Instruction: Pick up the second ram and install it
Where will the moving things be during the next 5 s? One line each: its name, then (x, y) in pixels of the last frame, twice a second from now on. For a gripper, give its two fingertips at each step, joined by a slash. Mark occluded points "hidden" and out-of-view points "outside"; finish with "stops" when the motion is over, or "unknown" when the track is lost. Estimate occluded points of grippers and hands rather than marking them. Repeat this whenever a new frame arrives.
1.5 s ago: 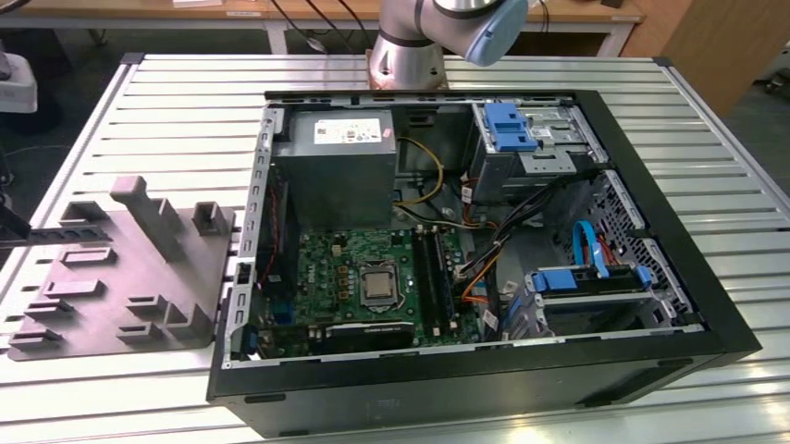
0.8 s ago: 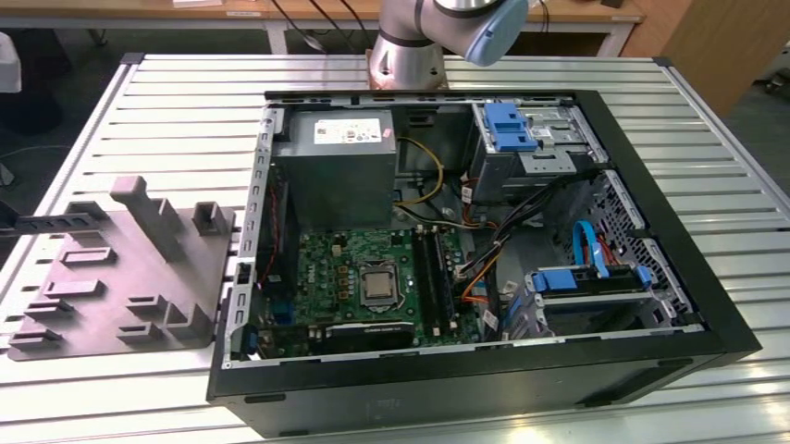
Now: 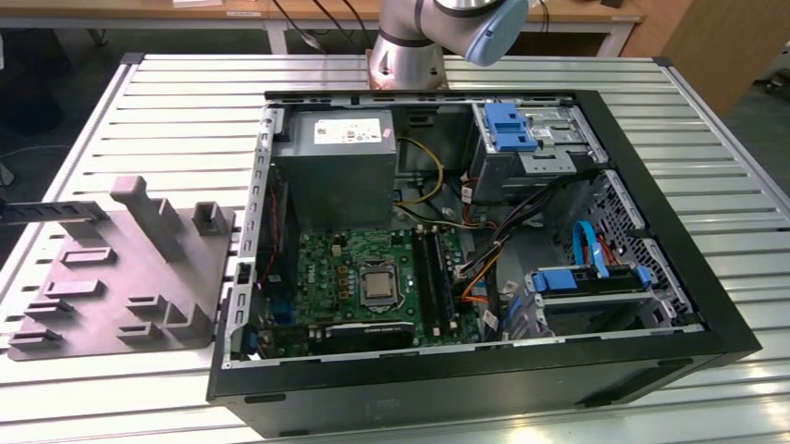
blue RAM stick: (9, 213) (5, 206) (1, 198) (0, 191) (0, 185) (0, 182) (0, 180) (0, 180) (1, 180) (7, 180) (23, 179)
gripper: (2, 222)/(1, 223) outside outside outside outside outside outside outside outside (2, 189)/(2, 190) (19, 188)/(19, 190)

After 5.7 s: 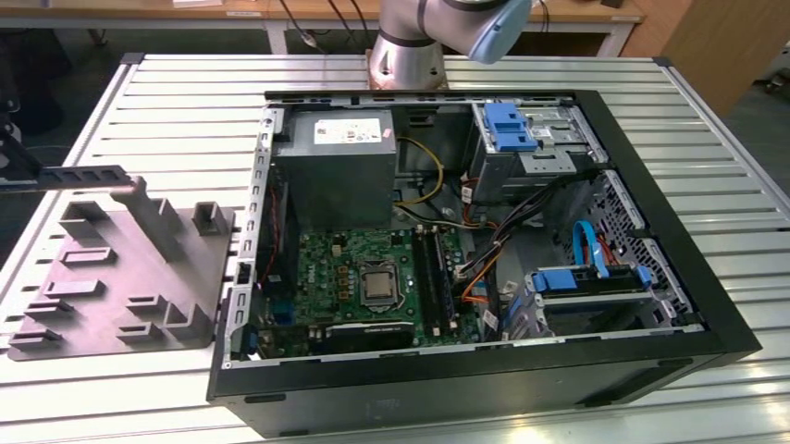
blue RAM stick: (41, 179) (54, 179) (65, 178) (75, 178) (86, 178) (97, 178) (108, 178) (118, 177) (130, 176) (142, 176) (154, 176)
gripper: (37, 188)/(37, 189) (49, 187)/(48, 189) (59, 187)/(59, 188) (69, 186)/(69, 188) (79, 186)/(78, 187) (91, 185)/(91, 187) (102, 185)/(102, 186) (110, 185)/(109, 186) (122, 184)/(121, 185) (134, 184)/(134, 185) (147, 183)/(147, 184)

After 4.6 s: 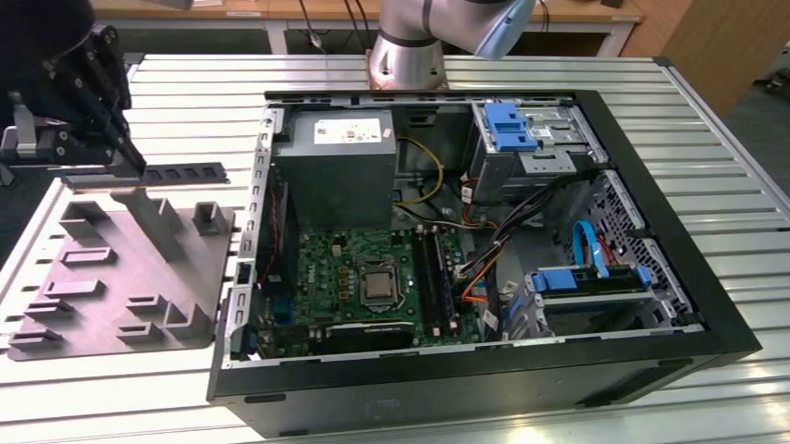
blue RAM stick: (144, 176) (157, 175) (173, 175) (191, 175) (213, 174) (233, 174) (252, 173) (271, 173) (290, 173) (309, 173) (327, 175)
gripper: (137, 184)/(136, 185) (150, 183)/(150, 184) (169, 182)/(168, 184) (190, 182)/(190, 183) (211, 181)/(211, 182) (232, 180)/(231, 181) (251, 179)/(251, 181) (270, 179)/(269, 180) (289, 178)/(289, 179) (305, 178)/(305, 179) (322, 181)/(322, 182)

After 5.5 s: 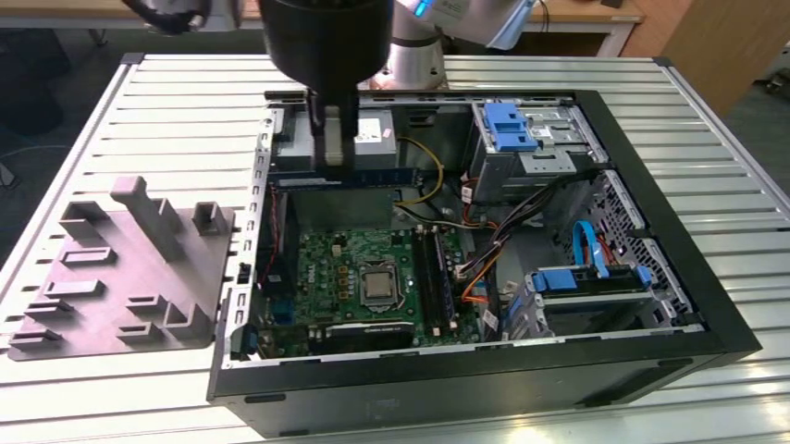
blue RAM stick: (346, 179) (363, 184) (374, 189) (377, 193) (380, 197) (380, 202) (380, 206) (379, 211) (379, 215) stops
gripper: (343, 185)/(343, 186) (364, 189)/(364, 190) (375, 195)/(375, 196) (379, 201)/(379, 202) (379, 202)/(379, 203) (379, 205)/(379, 206) (377, 211)/(377, 212) (376, 215)/(377, 216) (377, 220)/(377, 221) stops

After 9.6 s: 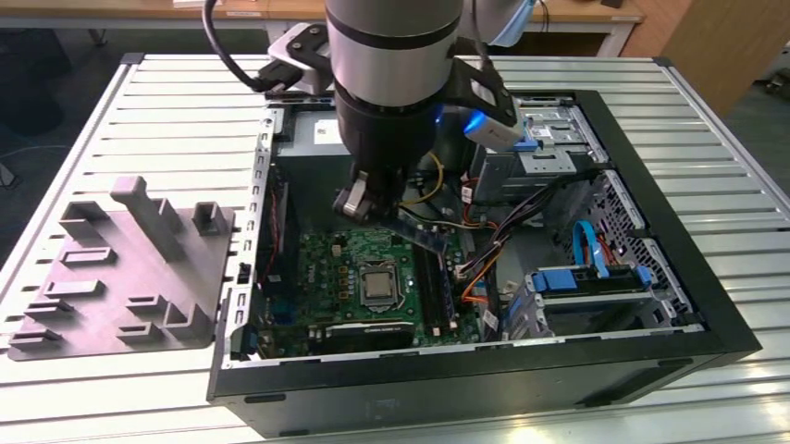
blue RAM stick: (388, 222) (389, 223) (391, 224) (393, 224) (394, 226) (395, 227) (396, 228) (397, 229) stops
gripper: (389, 223)/(388, 224) (391, 224)/(390, 225) (392, 225)/(392, 225) (394, 225)/(393, 226) (396, 226)/(395, 227) (397, 227)/(396, 228) (399, 228)/(398, 229) (401, 230)/(400, 230) stops

